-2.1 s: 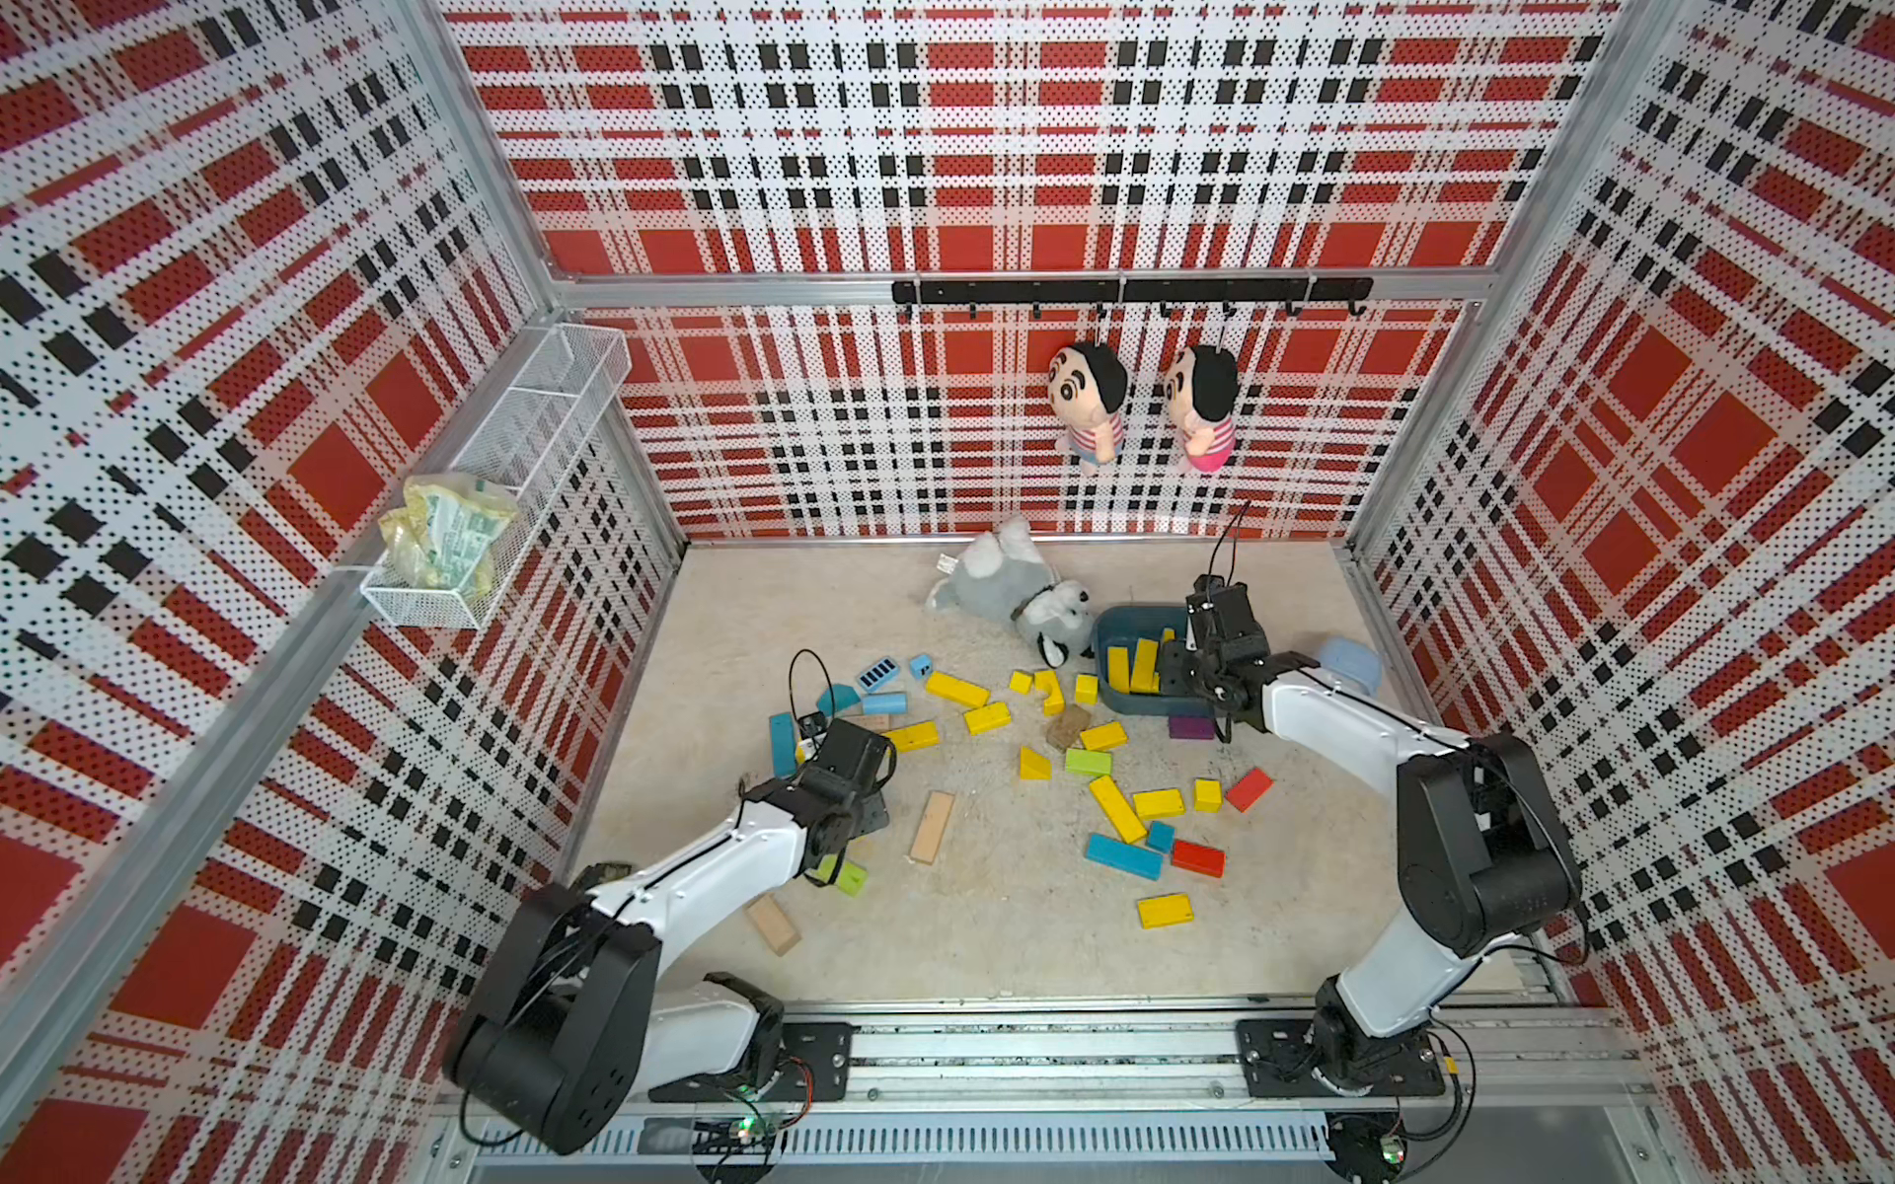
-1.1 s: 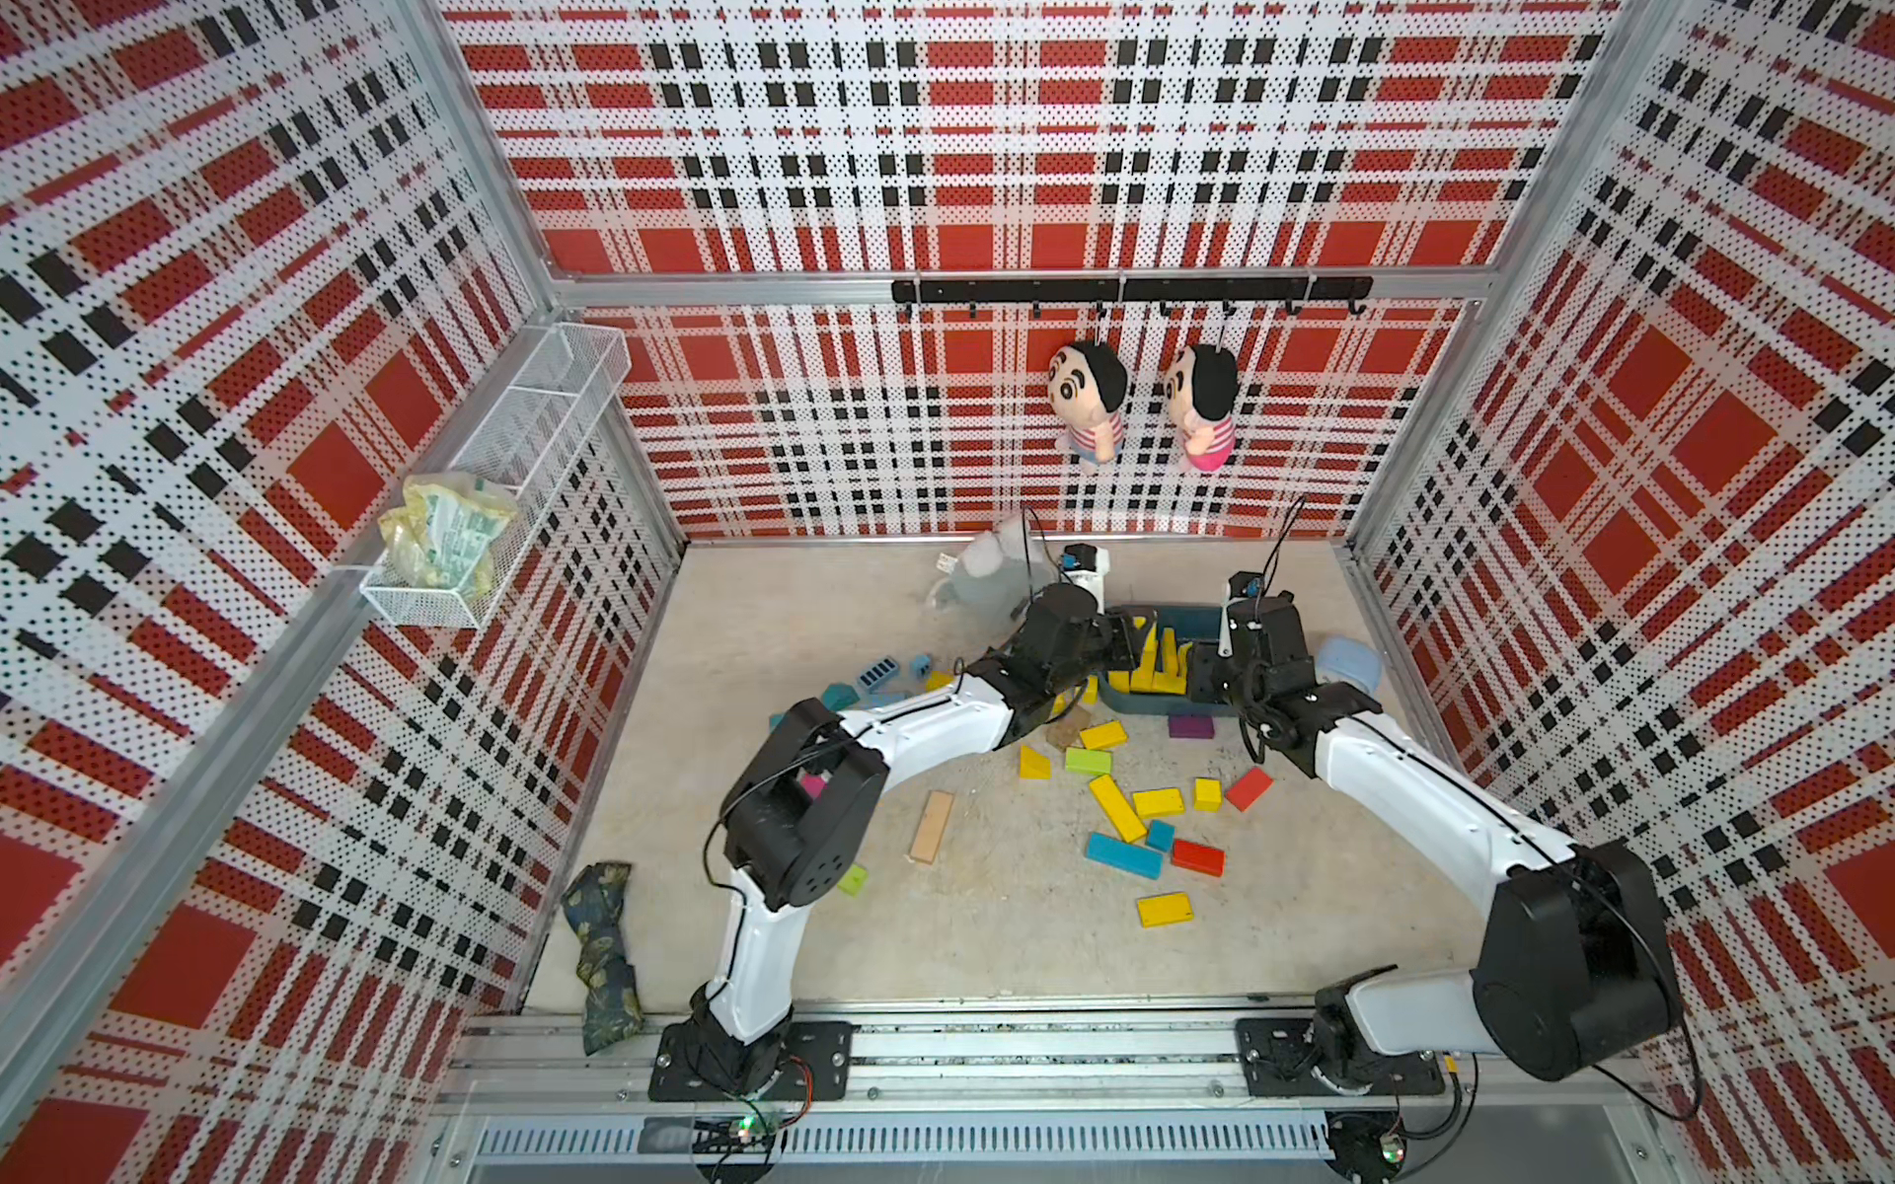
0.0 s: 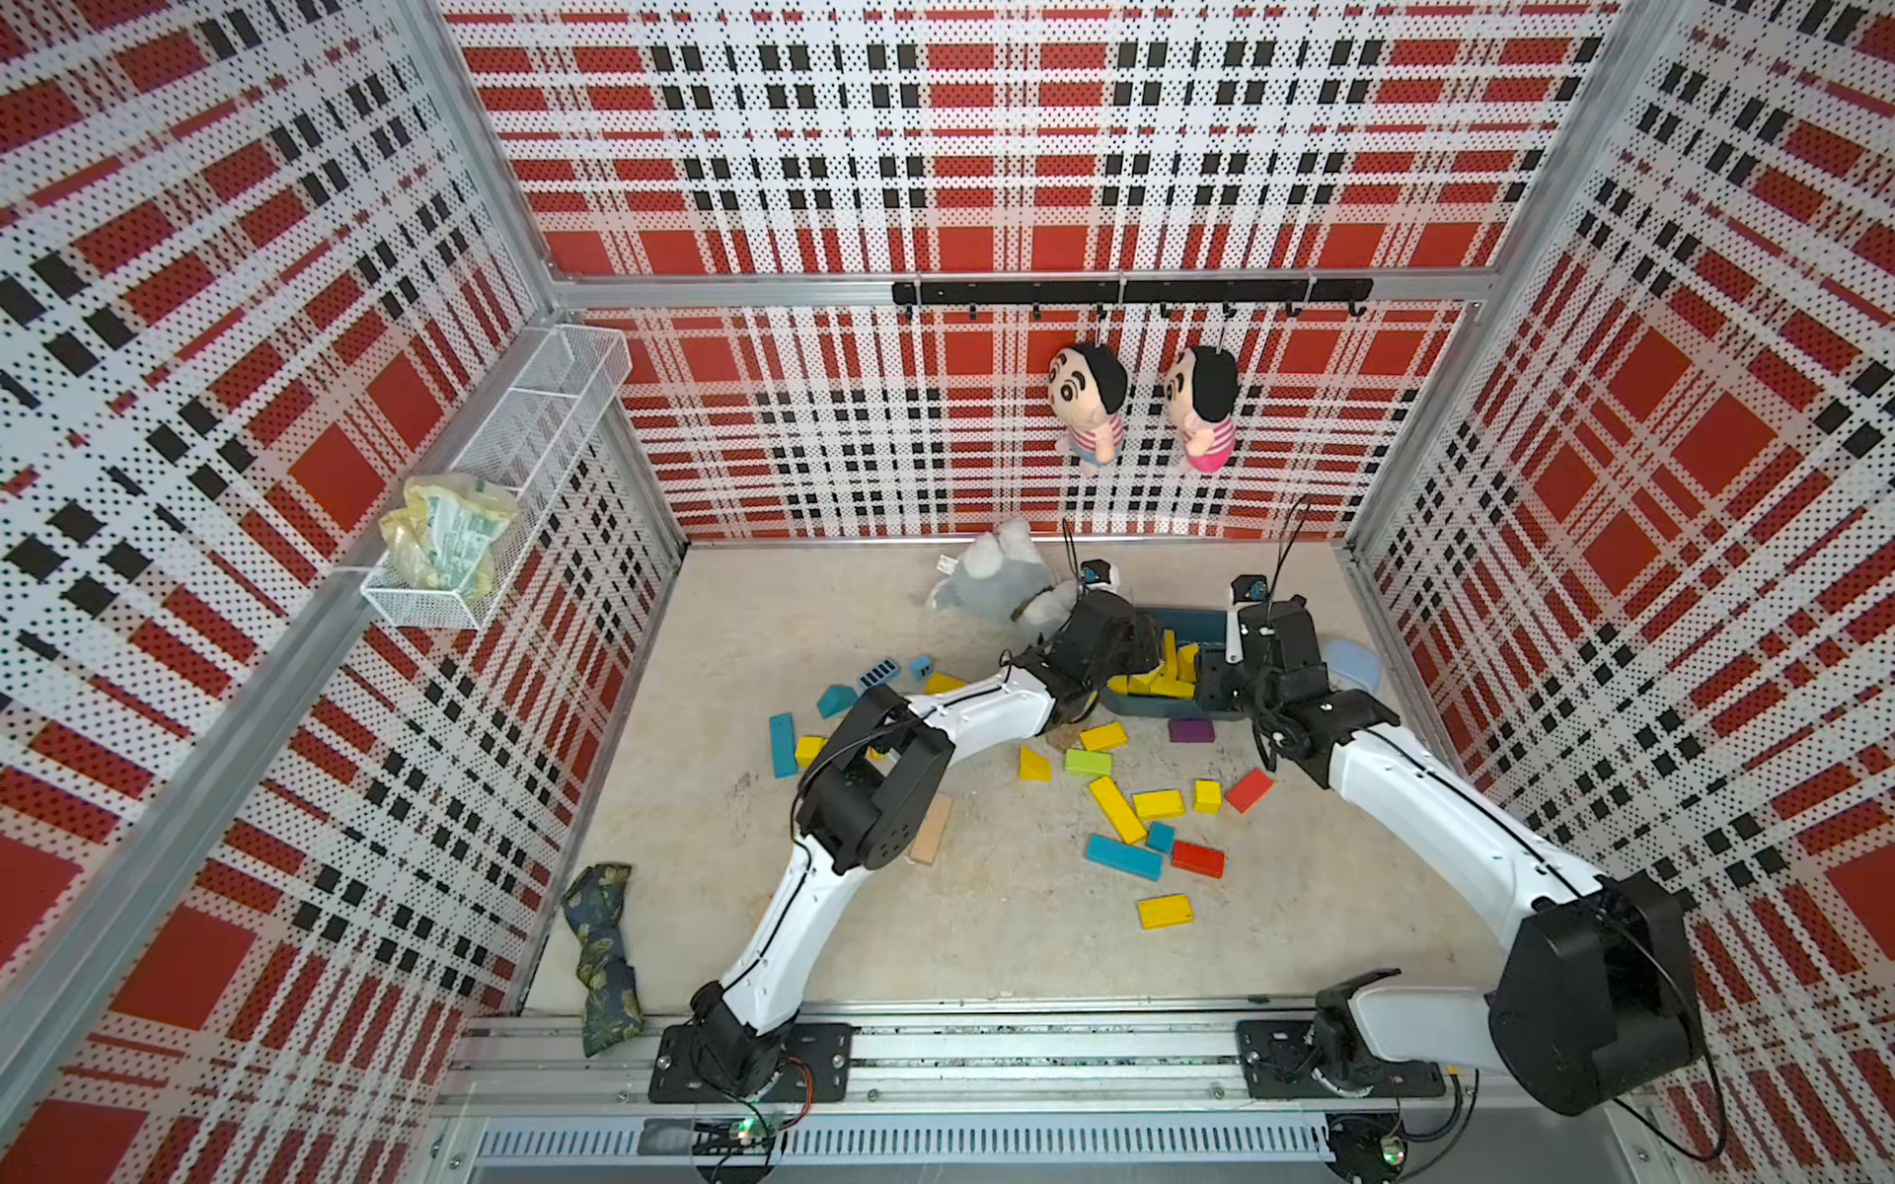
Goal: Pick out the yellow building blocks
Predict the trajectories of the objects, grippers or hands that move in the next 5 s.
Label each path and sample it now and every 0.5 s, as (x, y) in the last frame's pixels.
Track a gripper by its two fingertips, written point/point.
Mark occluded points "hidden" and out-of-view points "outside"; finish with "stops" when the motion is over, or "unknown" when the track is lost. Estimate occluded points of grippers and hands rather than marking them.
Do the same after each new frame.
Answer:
yellow triangular block: (1033, 764) (1033, 764) (1033, 764) (1033, 764) hidden hidden (1222, 679) (1220, 683) (1220, 681) (1220, 681) hidden
robot's left gripper: (1120, 628)/(1157, 625) (957, 630)/(991, 612) (866, 679)/(897, 650) (853, 692)/(883, 662) (846, 688)/(876, 657) (829, 705)/(858, 671) (802, 743)/(834, 707) (776, 817)/(818, 784) (786, 844)/(824, 821) (800, 830)/(821, 819) (923, 703)/(946, 697)
robot's right gripper: (1198, 659)/(1234, 659) (1061, 741)/(1081, 703) (1018, 765)/(1024, 724) (1016, 779)/(1018, 753) (1028, 752)/(1035, 733) (1206, 629)/(1227, 629) (1214, 651)/(1234, 654) (1208, 654)/(1240, 657) (1222, 642)/(1255, 646) (1227, 638)/(1260, 642) (1176, 664)/(1209, 666)

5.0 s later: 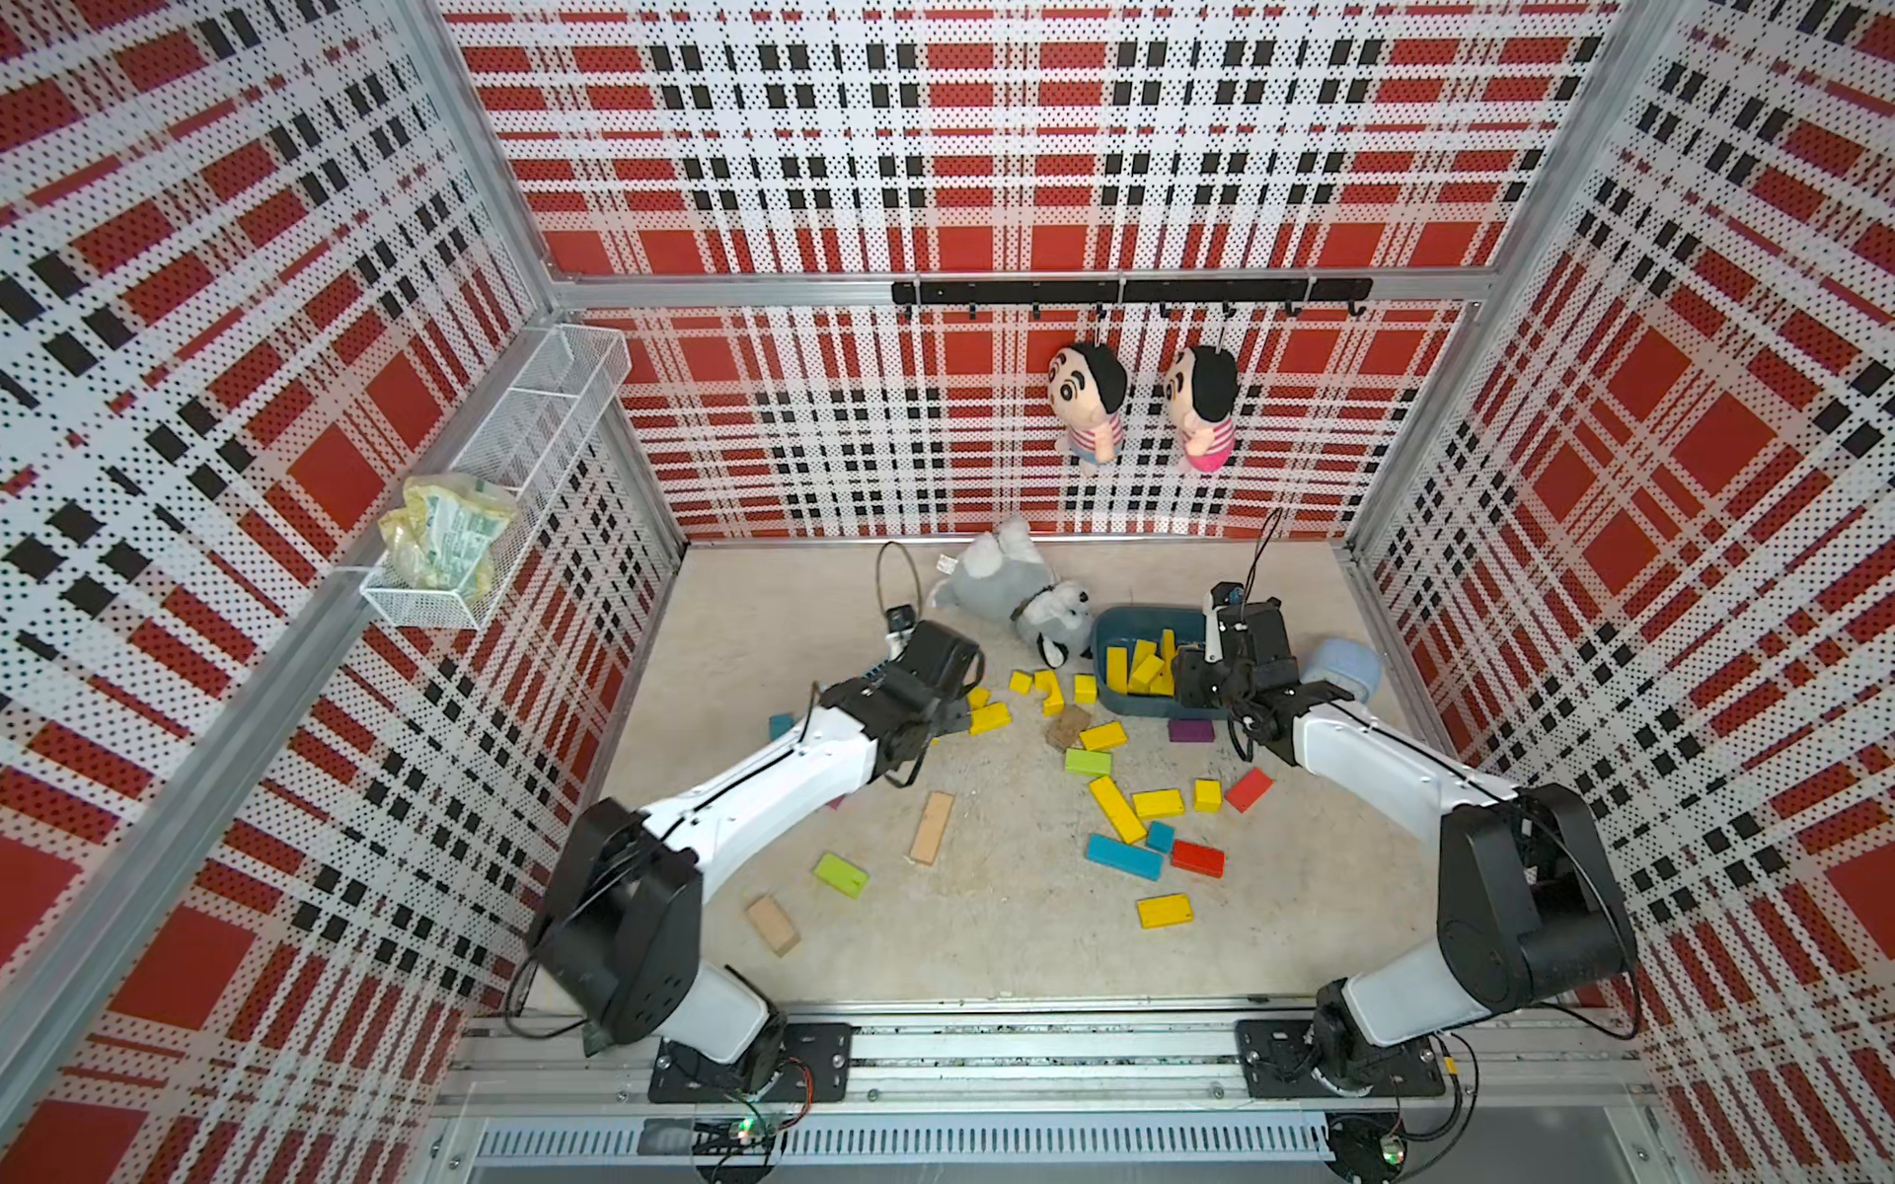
long yellow block: (1116, 808) (1116, 808) (1116, 808) (1116, 808) (1116, 808) (1117, 809) (1119, 811) (1122, 797) (1136, 726) (1144, 671) (1138, 666)
robot's left gripper: (923, 702)/(946, 697) (1115, 629)/(1137, 631) (1133, 643)/(1153, 644) (1112, 640)/(1150, 640) (1004, 604)/(1041, 589) (956, 632)/(991, 612) (948, 632)/(983, 611) (943, 632)/(978, 611) (940, 632)/(974, 611) (930, 639)/(967, 616) (917, 650)/(955, 625)
robot's right gripper: (1176, 664)/(1209, 666) (1207, 670)/(1242, 674) (1221, 678)/(1257, 684) (1214, 683)/(1251, 686) (1105, 738)/(1140, 726) (1094, 800)/(1126, 782) (1099, 808)/(1123, 794) (1102, 792)/(1121, 782) (1132, 691)/(1154, 686) (1119, 634)/(1140, 634) (1105, 642)/(1134, 644)

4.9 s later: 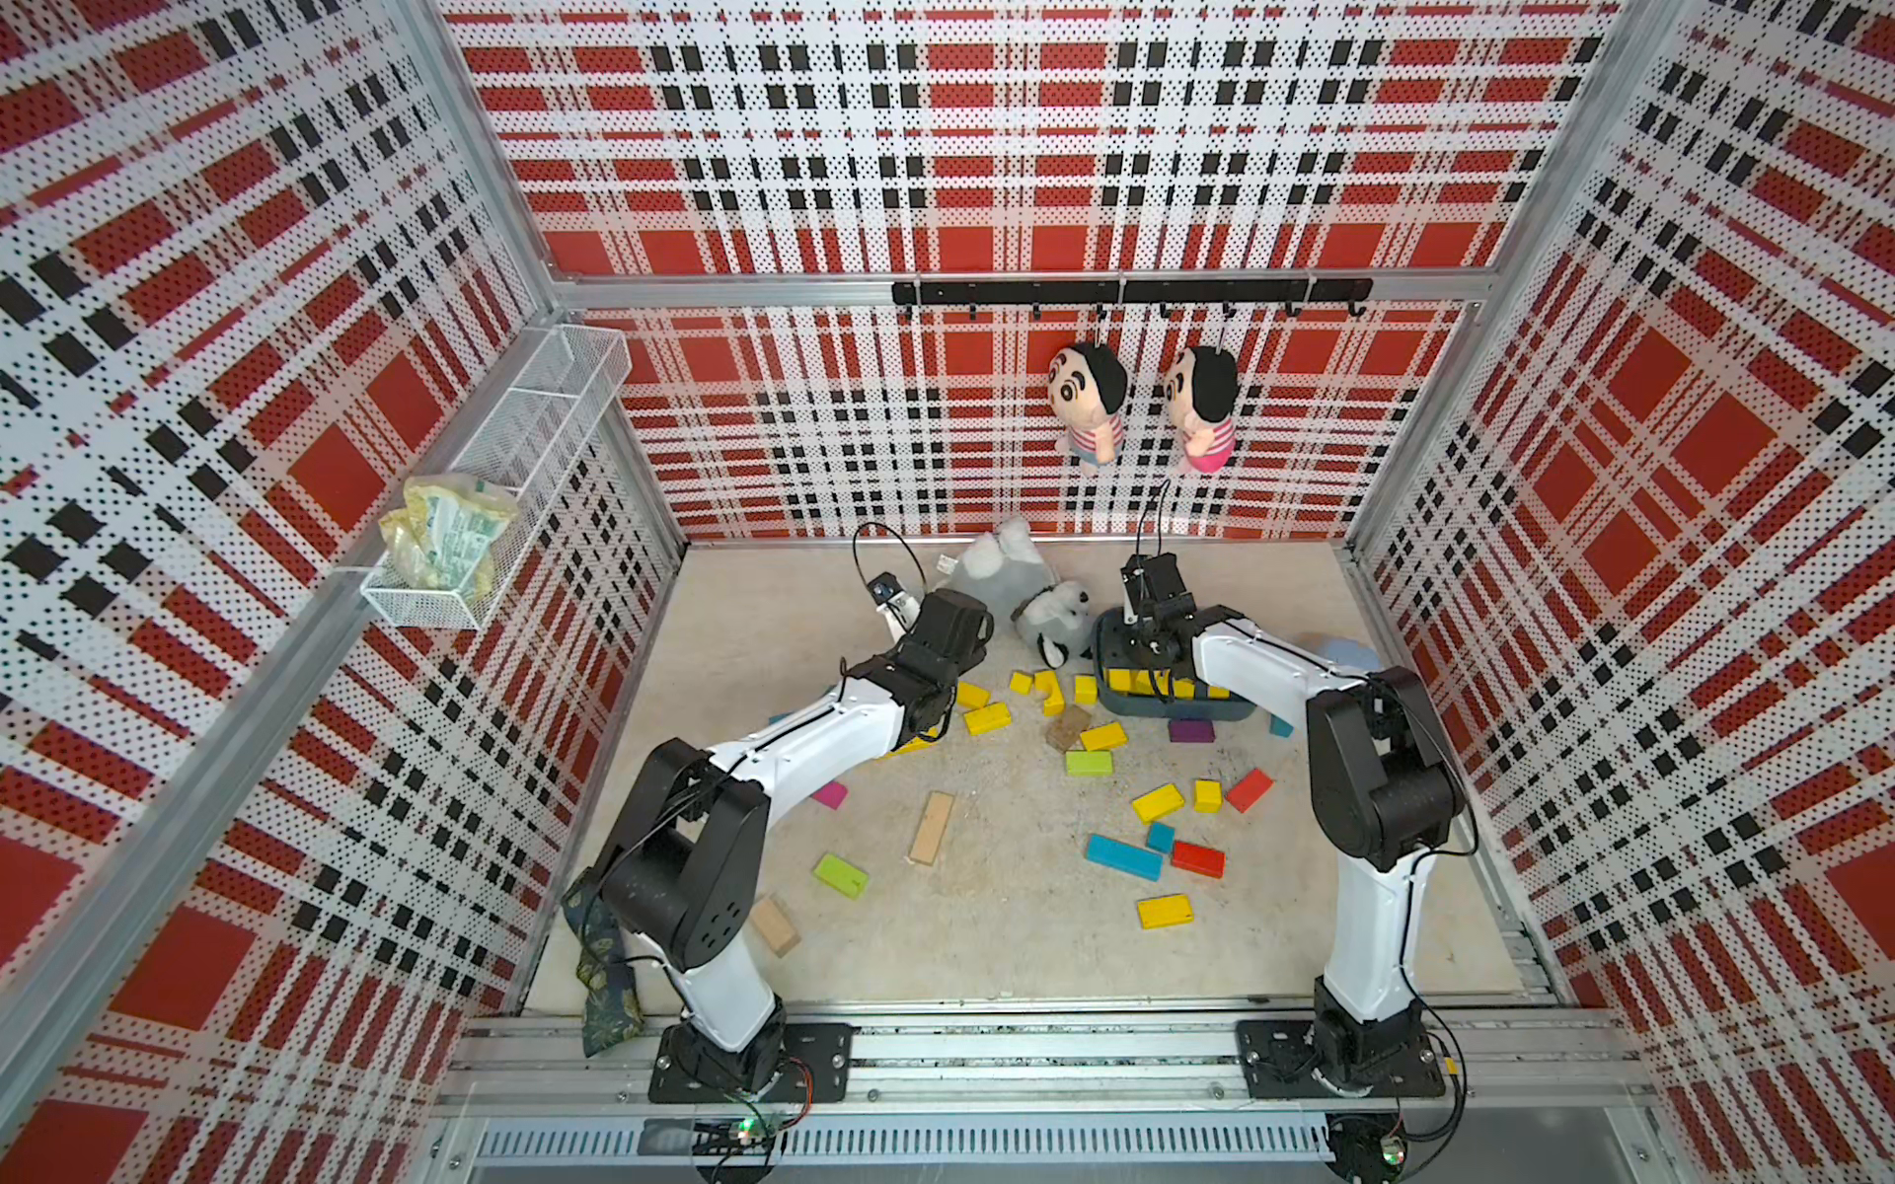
long yellow block: (906, 740) (906, 740) (906, 740) (906, 740) hidden hidden hidden hidden hidden (998, 666) (1013, 654)
robot's left gripper: (919, 649)/(957, 624) (898, 649)/(941, 638) (908, 683)/(943, 708) (920, 701)/(944, 735) (900, 716)/(924, 754) (893, 724)/(913, 761) (908, 733)/(919, 757) (906, 731)/(916, 749) (933, 645)/(953, 652) (990, 642)/(1008, 643) (999, 643)/(1017, 642)
robot's right gripper: (1108, 643)/(1132, 644) (1116, 640)/(1149, 640) (1140, 638)/(1174, 636) (1147, 643)/(1181, 640) (1149, 652)/(1184, 649) (1150, 652)/(1184, 649) (1151, 656)/(1186, 654) (1152, 657)/(1186, 654) (1087, 692)/(1119, 683) (1002, 705)/(1026, 685) (1008, 678)/(1019, 670)

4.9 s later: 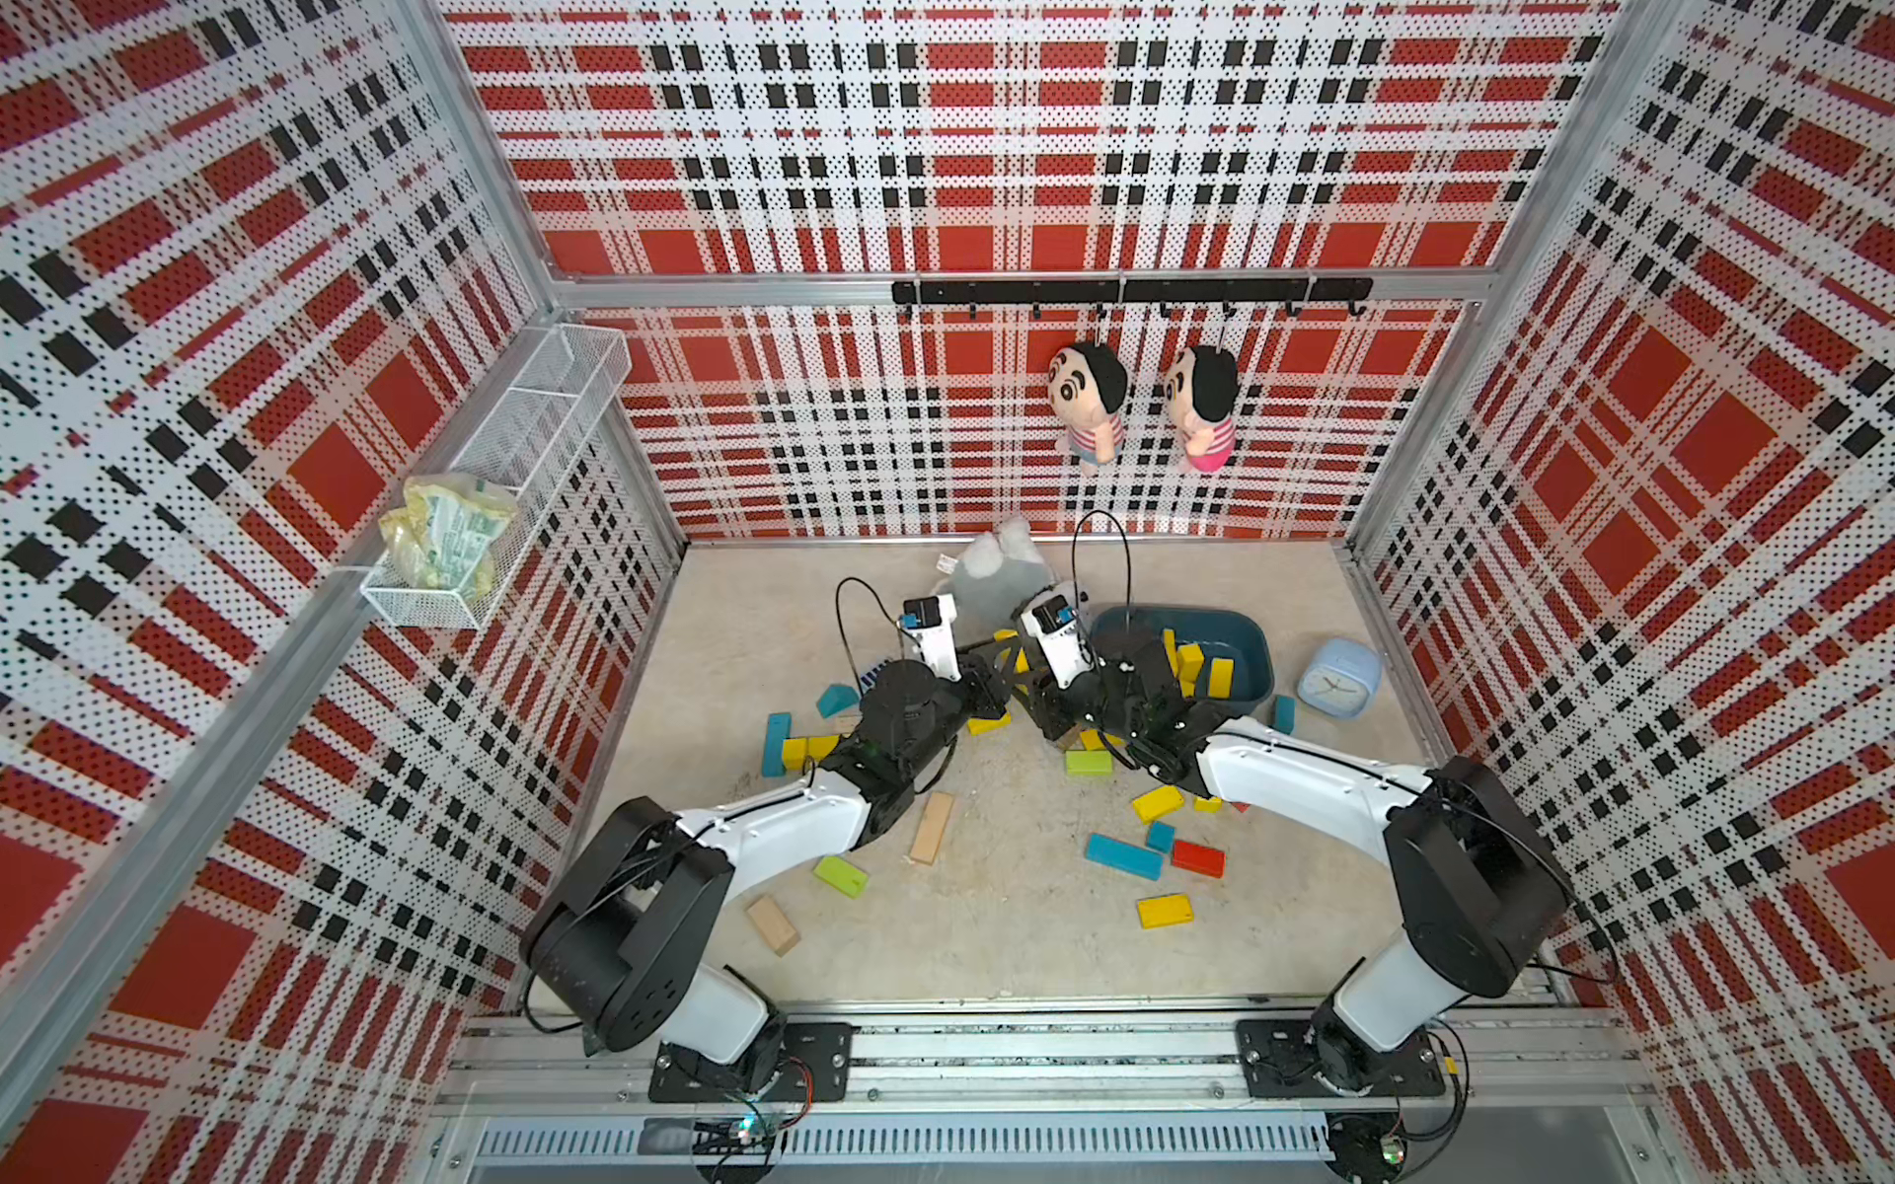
long yellow block: (1013, 654) (1016, 654) (1140, 619) (1140, 645) hidden hidden hidden hidden hidden hidden hidden
long yellow block: hidden hidden (956, 690) hidden hidden (956, 690) (956, 690) (956, 692) (971, 685) (988, 675) (1006, 665)
robot's left gripper: (999, 643)/(1017, 642) (978, 640)/(1025, 635) (919, 621)/(978, 613) (919, 646)/(980, 639) (916, 652)/(977, 645) (854, 679)/(907, 652) (822, 692)/(867, 657) (806, 703)/(850, 667) (789, 729)/(831, 690) (786, 742)/(825, 701) (800, 747)/(839, 707)
robot's right gripper: (1004, 681)/(1021, 670) (1017, 677)/(1025, 672) (1127, 638)/(1137, 637) (1134, 663)/(1144, 663) (1132, 662)/(1157, 662) (1010, 643)/(1034, 621) (961, 672)/(977, 646) (951, 698)/(966, 673) (952, 704)/(966, 682) (950, 697)/(960, 682) (988, 679)/(1001, 664)

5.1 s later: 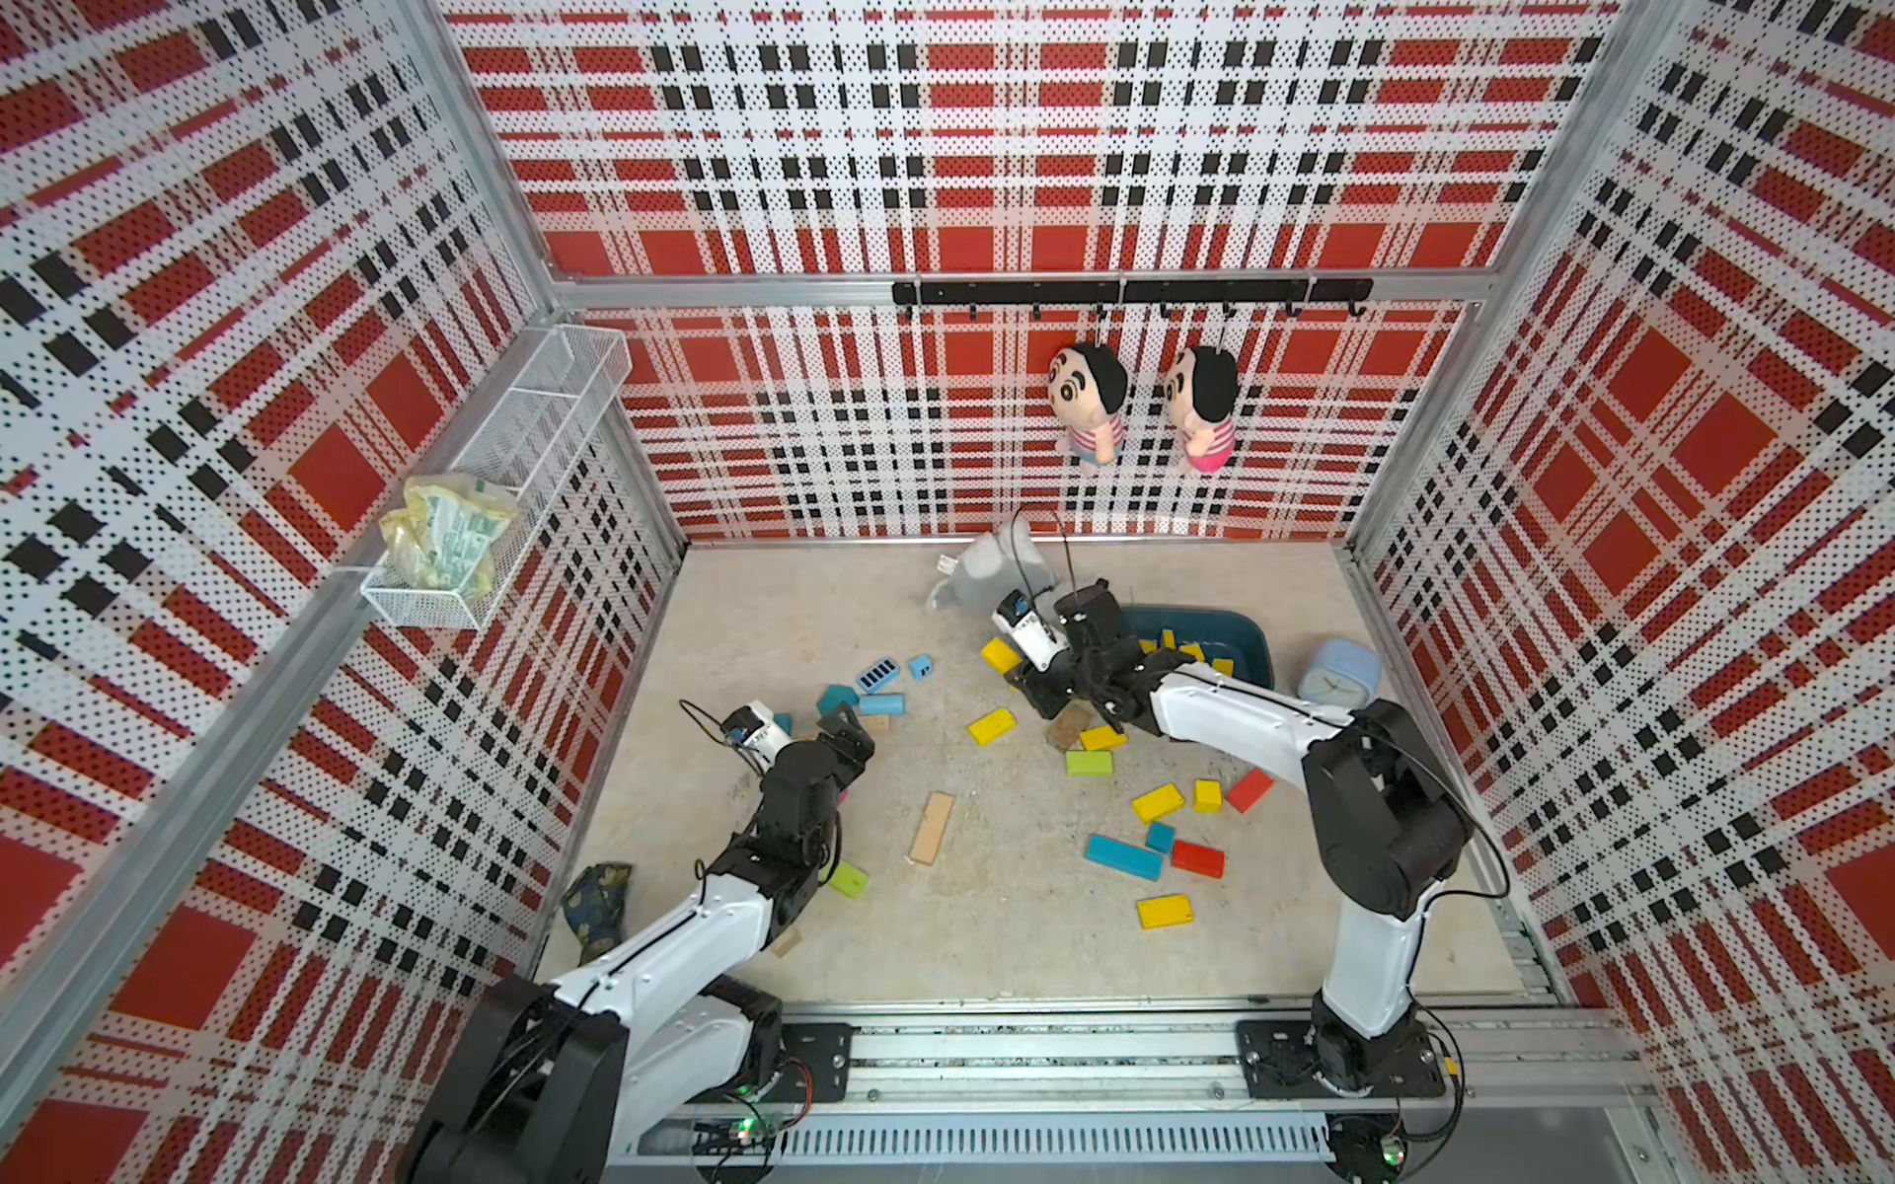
long yellow block: (1010, 663) (1115, 641) (1118, 651) (1116, 660) (1116, 663) (1116, 663) (1116, 663) (1116, 663) (1116, 663) hidden hidden
short yellow block: (992, 725) (992, 725) (992, 725) (992, 725) hidden hidden hidden hidden (1038, 681) (1060, 684) (1063, 681)
robot's left gripper: (803, 745)/(844, 706) (821, 718)/(866, 685) (866, 692)/(919, 671) (949, 681)/(1000, 688) (973, 691)/(1016, 718) (973, 711)/(1004, 740) (976, 719)/(995, 738) (979, 714)/(995, 727) (1023, 695)/(1041, 703) (1058, 692)/(1077, 699) (1050, 685)/(1085, 696)
robot's right gripper: (1010, 674)/(1024, 660) (1116, 660)/(1135, 657) (1117, 657)/(1136, 656) (1111, 663)/(1138, 662) (1126, 650)/(1155, 648) (1132, 659)/(1161, 657) (1132, 659)/(1161, 657) (1121, 658)/(1150, 657) (1080, 650)/(1106, 658) (1052, 665)/(1071, 670) (1061, 672)/(1070, 673)

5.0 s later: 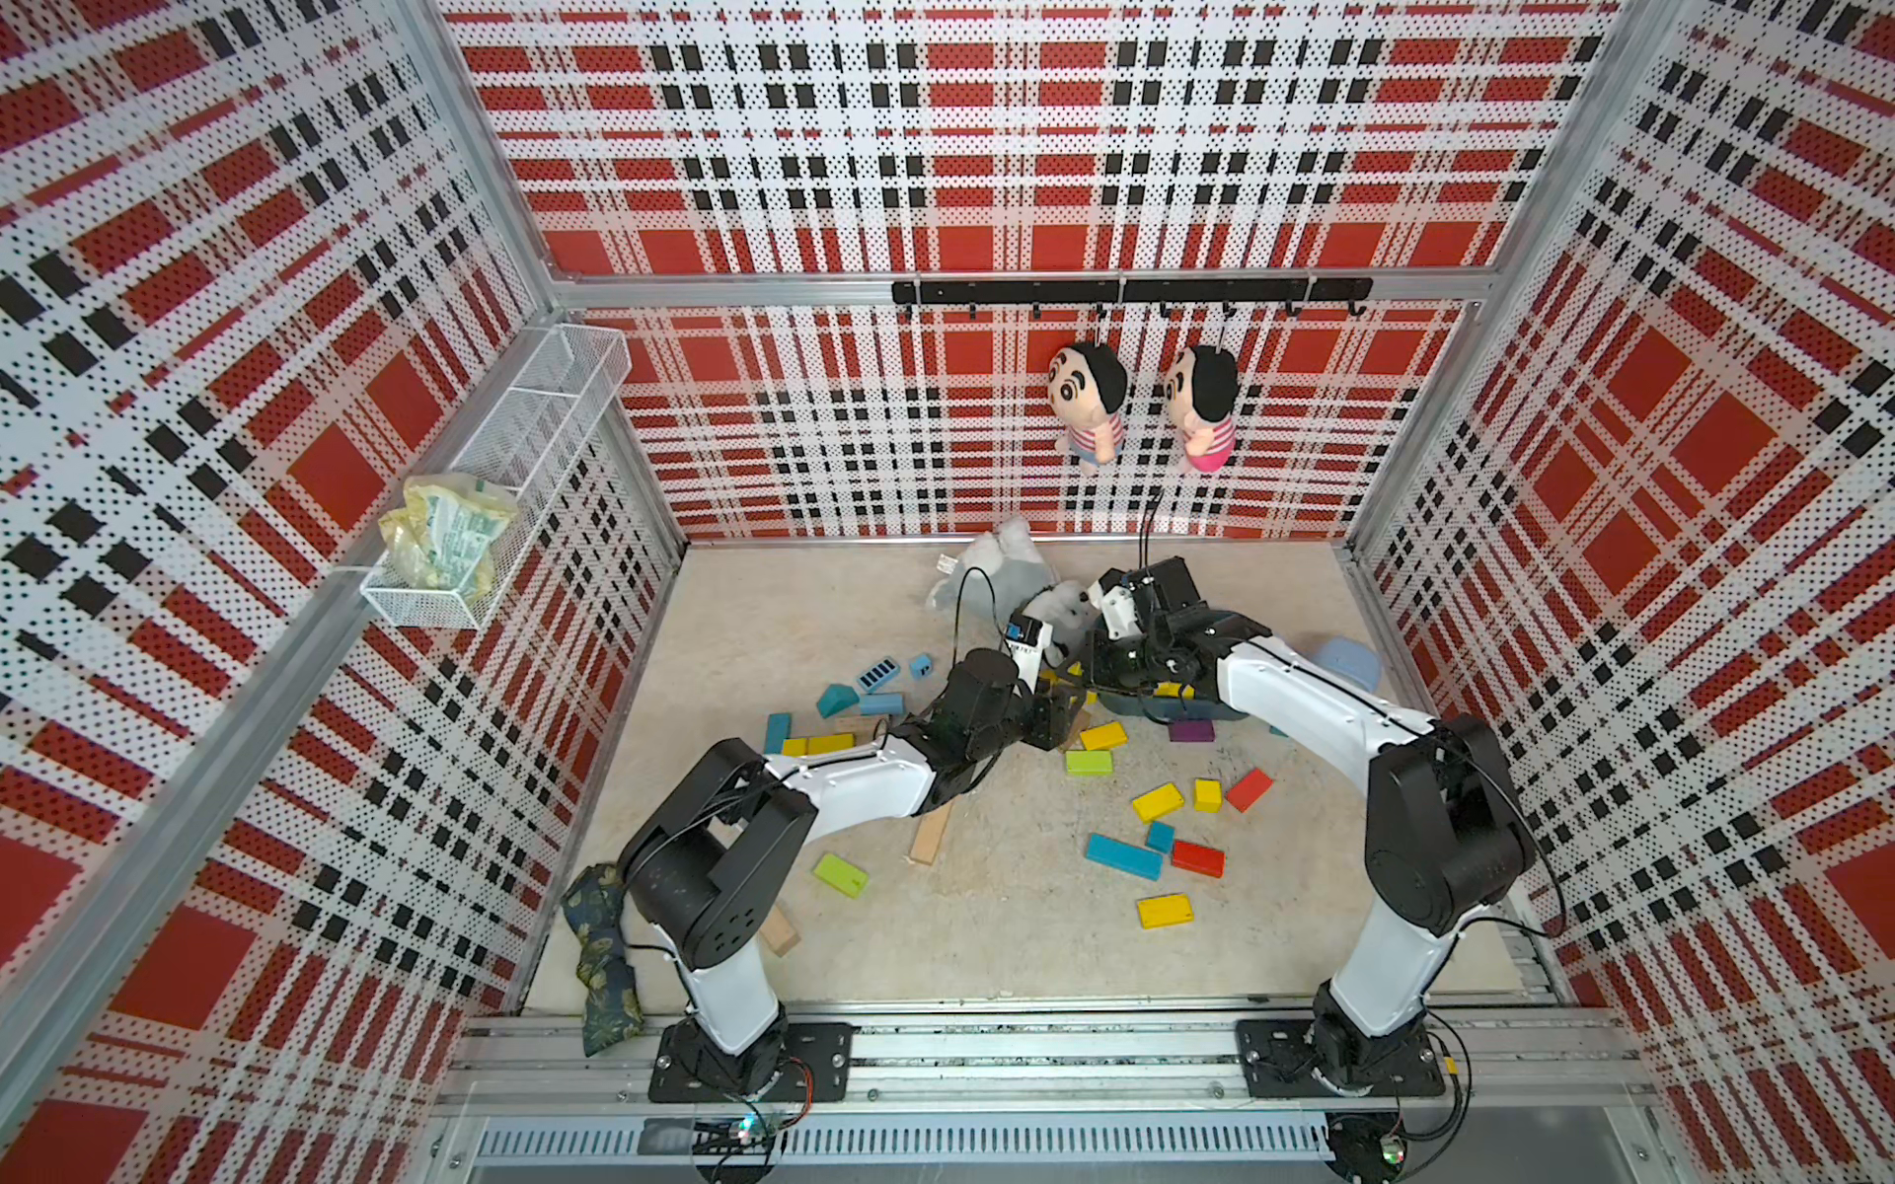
short yellow block: (1063, 681) (1161, 636) hidden hidden hidden (1175, 630) (1175, 630) (1175, 630) (1175, 630) hidden hidden
robot's left gripper: (1050, 685)/(1085, 696) (966, 654)/(1037, 661) (859, 654)/(932, 635) (826, 684)/(890, 650) stops
robot's right gripper: (1061, 672)/(1070, 673) (1150, 607)/(1161, 608) (1164, 640)/(1186, 638) (1110, 640)/(1142, 632) (1032, 669)/(1063, 661) (1036, 681)/(1064, 675) (1035, 686)/(1058, 682) (1039, 687)/(1051, 684) (1041, 688)/(1052, 686) (1076, 657)/(1087, 657) (1162, 635)/(1173, 634)

